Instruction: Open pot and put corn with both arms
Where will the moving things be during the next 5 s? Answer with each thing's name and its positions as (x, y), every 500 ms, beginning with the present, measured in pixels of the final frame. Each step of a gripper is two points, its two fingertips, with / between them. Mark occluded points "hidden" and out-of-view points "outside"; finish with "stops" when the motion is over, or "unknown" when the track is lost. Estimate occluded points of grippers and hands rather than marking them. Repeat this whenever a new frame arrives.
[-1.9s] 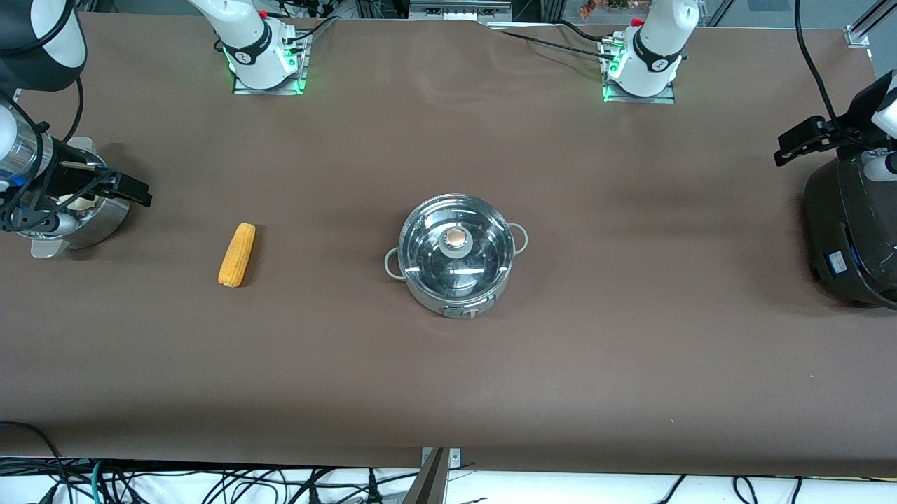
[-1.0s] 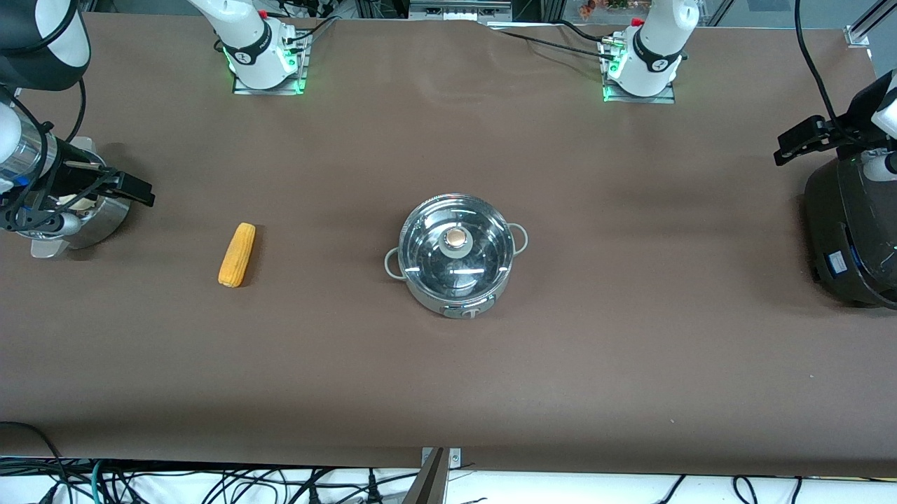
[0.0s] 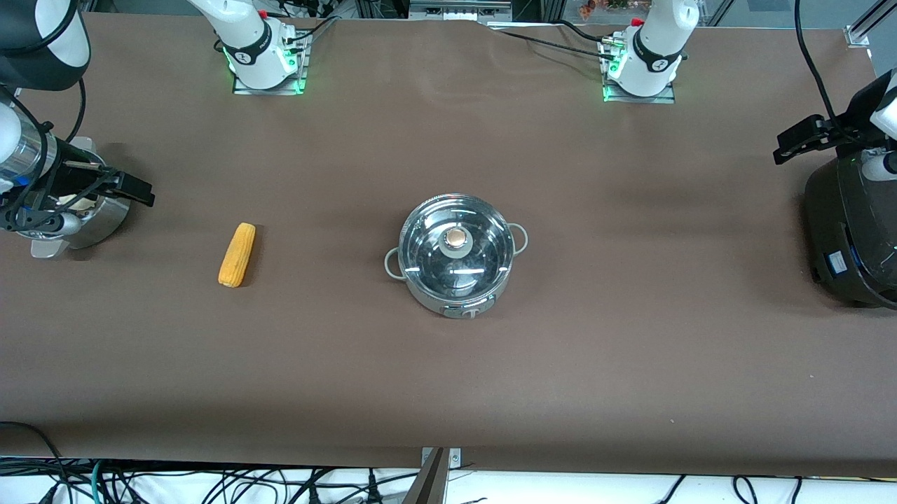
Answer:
robot's left gripper: (777, 158)/(836, 154) (777, 158)/(836, 154) (777, 158)/(836, 154) (773, 157)/(832, 154) (756, 157)/(814, 156) (706, 160)/(760, 160) (599, 190)/(647, 184) (512, 209)/(556, 198) (458, 224)/(498, 211) (440, 236)/(478, 222) (438, 243)/(474, 229)
robot's right gripper: (98, 196)/(149, 201) (97, 196)/(148, 202) (99, 204)/(148, 211) (146, 253)/(189, 259) (202, 276)/(239, 279) (219, 276)/(255, 279) (220, 270)/(256, 273) (197, 259)/(234, 260) (200, 251)/(235, 251) (204, 249)/(239, 250) (210, 249)/(244, 250)

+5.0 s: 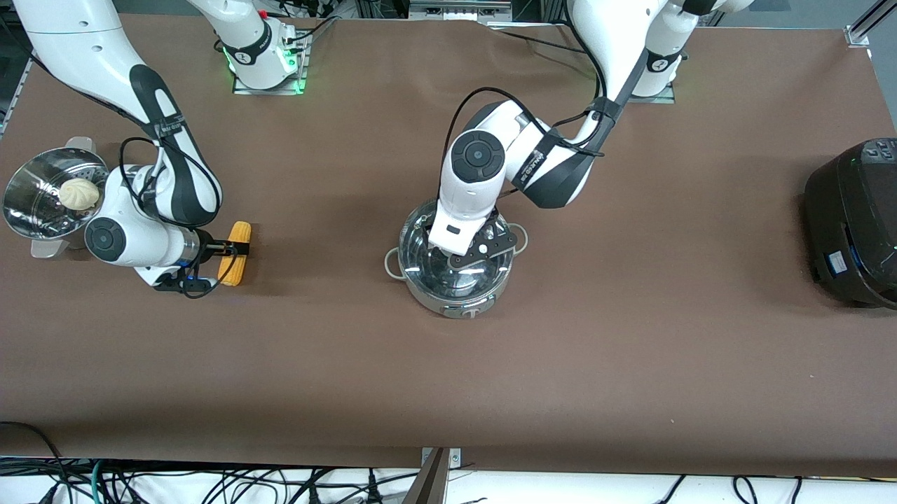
yellow corn cob: (235, 253) (234, 253) (218, 251) (203, 250) (240, 233) (352, 211) (428, 223) (450, 231) (457, 235) (458, 241) (461, 257)
glass pot lid with knob: (455, 246) (457, 246) (472, 243) (487, 240) (558, 241) (656, 235) (689, 253) (670, 253) stops
robot's left gripper: (439, 243)/(474, 230) (443, 242)/(467, 233) (444, 242)/(464, 234) (460, 229)/(482, 220) (551, 237)/(575, 231) (654, 226)/(679, 227) (686, 244)/(708, 247) (667, 246)/(686, 248) (661, 245)/(683, 247) (667, 239)/(705, 243) (733, 193)/(778, 198)
robot's right gripper: (210, 249)/(244, 250) (219, 253)/(245, 253) (230, 255)/(242, 255) (206, 252)/(219, 252) (210, 238)/(225, 239) (345, 210)/(360, 211) (421, 223)/(435, 222) (441, 231)/(455, 230) (450, 233)/(464, 232) (450, 239)/(466, 238) (436, 241)/(475, 238)

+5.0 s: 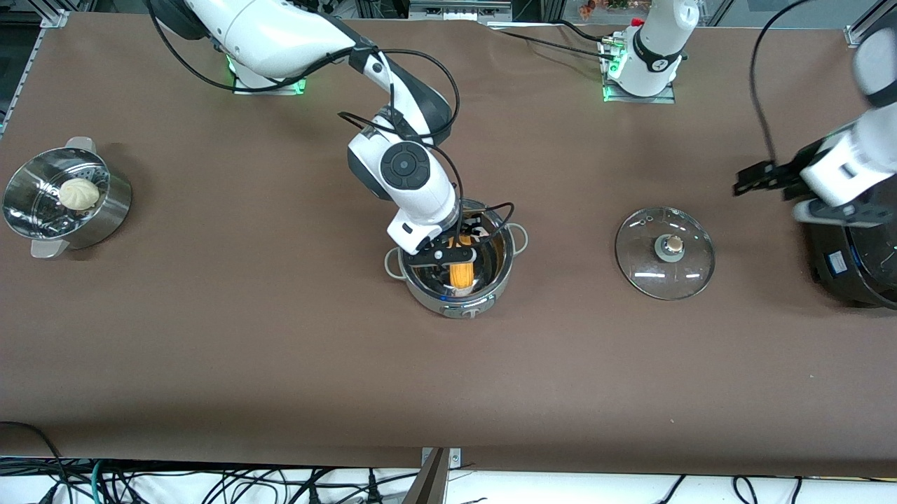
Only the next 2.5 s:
robot's left gripper: (738, 190)/(784, 194) (778, 152)/(838, 150) stops
robot's right gripper: (435, 241)/(475, 237) (356, 243)/(402, 237) (183, 248)/(235, 240) (82, 212)/(138, 213) (71, 188)/(121, 196) (91, 177)/(141, 180)

